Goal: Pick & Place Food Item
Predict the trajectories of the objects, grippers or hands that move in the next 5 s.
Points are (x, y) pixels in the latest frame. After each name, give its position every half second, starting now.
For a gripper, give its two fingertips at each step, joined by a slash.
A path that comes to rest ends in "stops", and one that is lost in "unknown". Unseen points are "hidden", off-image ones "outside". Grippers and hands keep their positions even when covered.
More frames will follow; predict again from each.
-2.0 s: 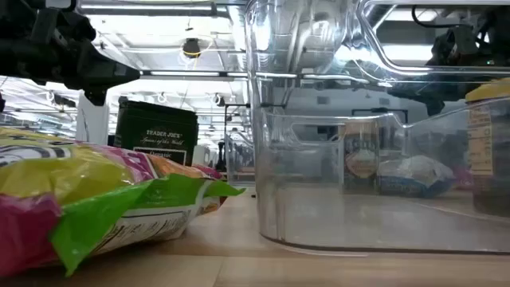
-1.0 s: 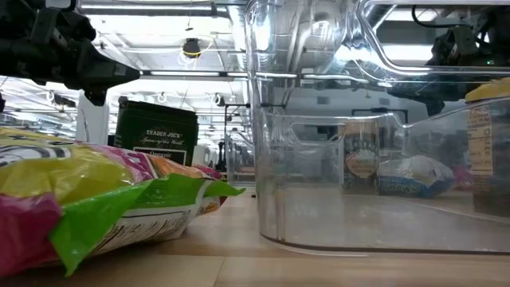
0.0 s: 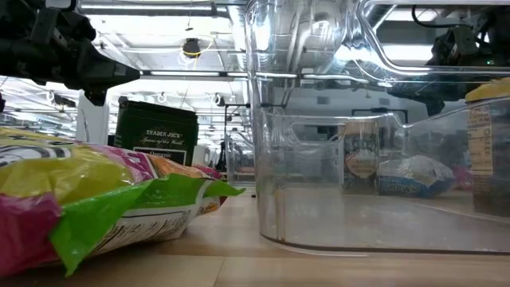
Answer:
robot's left gripper: (139, 77)/(139, 77) (139, 77)/(139, 77) (139, 77)/(139, 77) (139, 77)/(139, 77) (141, 48)/(141, 48) (133, 8)/(133, 8) outside outside outside outside outside
robot's right gripper: (389, 88)/(388, 90) (389, 87)/(388, 90) (389, 88)/(388, 90) (389, 88)/(388, 90) (388, 82)/(388, 85) (400, 19)/(399, 22) (413, 13)/(414, 15) (406, 44)/(408, 46) (393, 63)/(395, 64) (392, 99)/(392, 99) (395, 121)/(395, 121)

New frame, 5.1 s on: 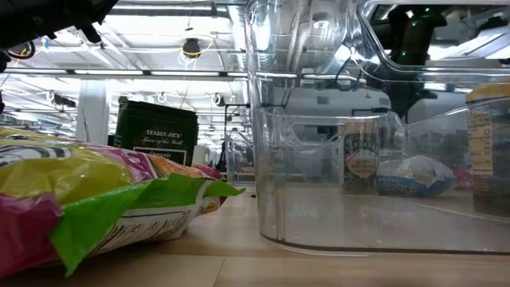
robot's right gripper: (395, 123)/(395, 123) (393, 128)/(397, 129) (386, 127)/(402, 130) (370, 123)/(385, 128) (373, 128)/(388, 130) (378, 144)/(394, 146) (379, 157)/(395, 159) (380, 157)/(394, 159) stops

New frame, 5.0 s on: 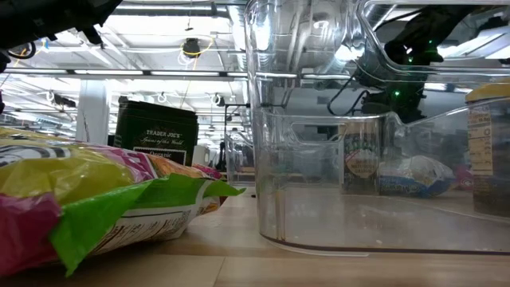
small yellow and blue snack packet: (389, 167) (372, 129) (334, 85) (312, 85) (305, 113) (298, 140) (300, 156) (302, 163) (302, 165) stops
robot's right gripper: (380, 154)/(392, 155) (365, 118)/(377, 121) (325, 64)/(334, 72) (305, 54)/(314, 63) (284, 91)/(293, 97) (288, 126)/(298, 129) (291, 142)/(301, 144) (293, 146)/(303, 147) (293, 146)/(304, 147) (294, 148)/(305, 150) (295, 150)/(306, 152)

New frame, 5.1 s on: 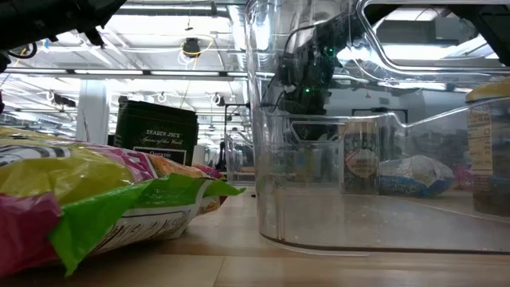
robot's left gripper: outside outside outside outside outside outside outside outside outside outside (145, 12)/(145, 12)
robot's right gripper: (295, 150)/(306, 152) (296, 150)/(307, 152) (295, 148)/(306, 150) (292, 141)/(303, 143) (294, 129)/(304, 131) (296, 109)/(305, 113) (306, 66)/(312, 68) (317, 59)/(319, 59) (312, 67)/(313, 68) (309, 74)/(309, 74) (298, 74)/(299, 74)

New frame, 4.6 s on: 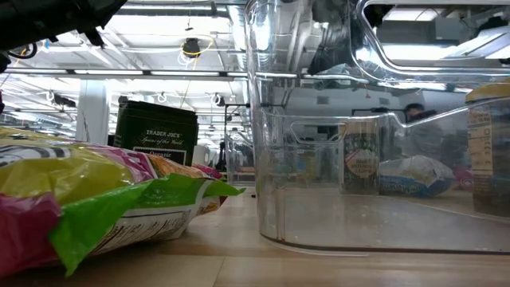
robot's left gripper: outside (151, 18)/(151, 18) (167, 50)/(167, 50) (175, 50)/(175, 50) (127, 94)/(127, 94) (129, 86)/(129, 86) (124, 100)/(124, 100) (102, 101)/(102, 101) (92, 98)/(94, 98) (82, 103)/(94, 103) (80, 116)/(96, 116)
robot's right gripper: (308, 74)/(309, 75) (297, 74)/(298, 75) (299, 77)/(300, 78) (309, 90)/(309, 90) (308, 90)/(308, 90) (304, 86)/(305, 86) (298, 76)/(298, 76) stops

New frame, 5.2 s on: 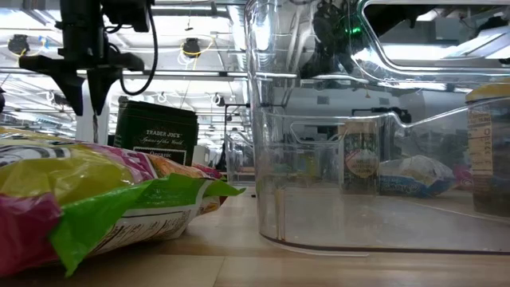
robot's left gripper: (82, 116)/(98, 116) (92, 116)/(106, 114) (95, 116)/(108, 114) (89, 116)/(106, 114) (86, 114)/(109, 111) (88, 114)/(111, 110) (88, 130)/(110, 127) (93, 129)/(106, 127) (100, 128)/(102, 128) (104, 127)/(104, 127) (114, 119)/(114, 119)

